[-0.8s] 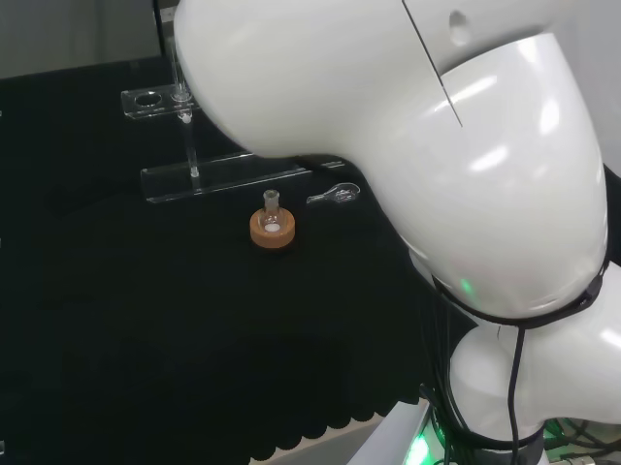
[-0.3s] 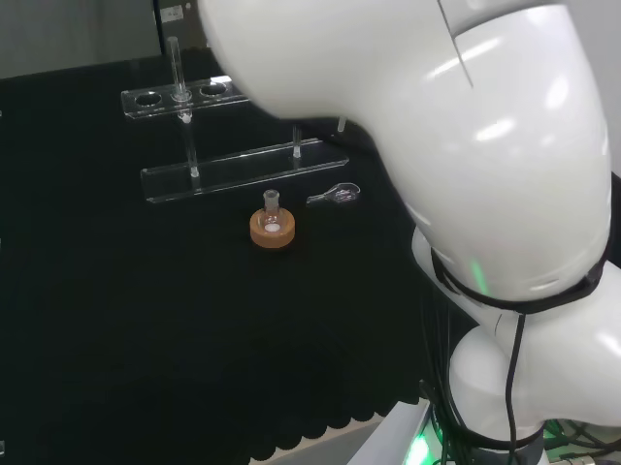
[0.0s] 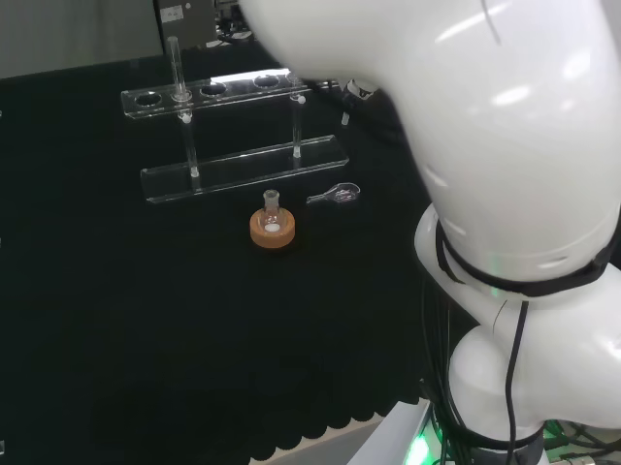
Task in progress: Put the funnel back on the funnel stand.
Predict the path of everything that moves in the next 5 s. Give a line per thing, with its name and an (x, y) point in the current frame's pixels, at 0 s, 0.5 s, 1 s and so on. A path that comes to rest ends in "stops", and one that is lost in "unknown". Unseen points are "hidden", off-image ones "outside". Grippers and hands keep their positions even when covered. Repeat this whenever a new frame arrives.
translucent plastic funnel: (351, 81) (342, 67) (310, 41) (295, 18) hidden hidden hidden hidden hidden hidden hidden
robot's hand: (361, 77) (358, 65) (327, 43) (287, 12) (358, 8) (368, 32) (357, 26) (353, 26) (342, 26) (337, 25) (332, 31)

